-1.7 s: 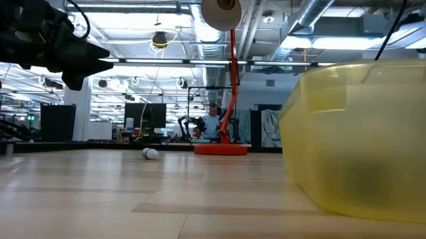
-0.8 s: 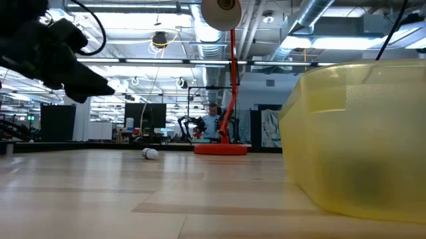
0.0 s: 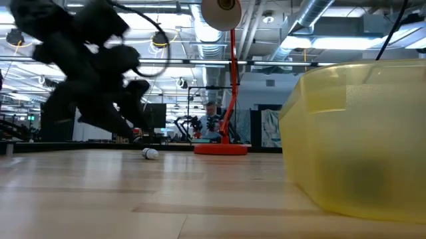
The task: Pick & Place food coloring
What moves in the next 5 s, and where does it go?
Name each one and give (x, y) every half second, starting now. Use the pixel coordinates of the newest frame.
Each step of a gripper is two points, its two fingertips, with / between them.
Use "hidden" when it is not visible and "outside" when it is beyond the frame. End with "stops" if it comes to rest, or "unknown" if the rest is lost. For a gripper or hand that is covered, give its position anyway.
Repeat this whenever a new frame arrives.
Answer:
dark food coloring bottle with white cap: (150, 154) (154, 154) (156, 154) hidden hidden hidden hidden hidden hidden (116, 157) (83, 208)
robot's left gripper: (152, 128)/(137, 136) (166, 157)/(151, 162) (149, 165)/(145, 165) (154, 121)/(150, 116) outside outside outside outside outside outside (198, 6)/outside

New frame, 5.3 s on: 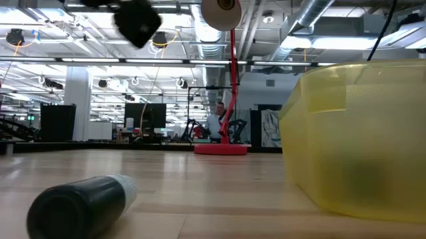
dark food coloring bottle with white cap: (82, 208) (81, 208) (81, 208) (81, 208) (81, 208) (103, 208) (108, 209) (274, 206) hidden hidden hidden
robot's left gripper: (162, 6)/outside (129, 105)/(103, 65) (141, 120)/(145, 87) (112, 122)/(124, 82) (132, 151)/(170, 76) (118, 235)/outside outside outside (88, 151)/(88, 151) (72, 160)/(71, 160) (63, 79)/(63, 79)

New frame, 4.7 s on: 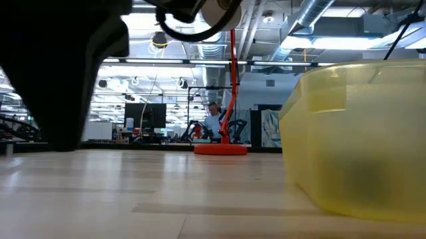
translucent yellow plastic bin: (359, 139) (359, 139) (359, 139) (359, 139) (359, 139) (359, 139) (355, 140) (329, 141) (305, 141) stops
robot's left gripper: (61, 157)/(60, 157) outside outside outside outside outside outside outside outside outside outside

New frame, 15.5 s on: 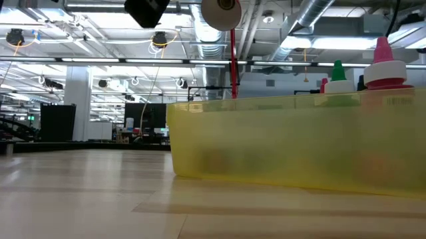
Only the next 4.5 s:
robot's right gripper: outside outside outside outside outside outside (257, 70)/(254, 73) (276, 102)/(272, 104) (273, 112)/(269, 113) (269, 131)/(266, 133)

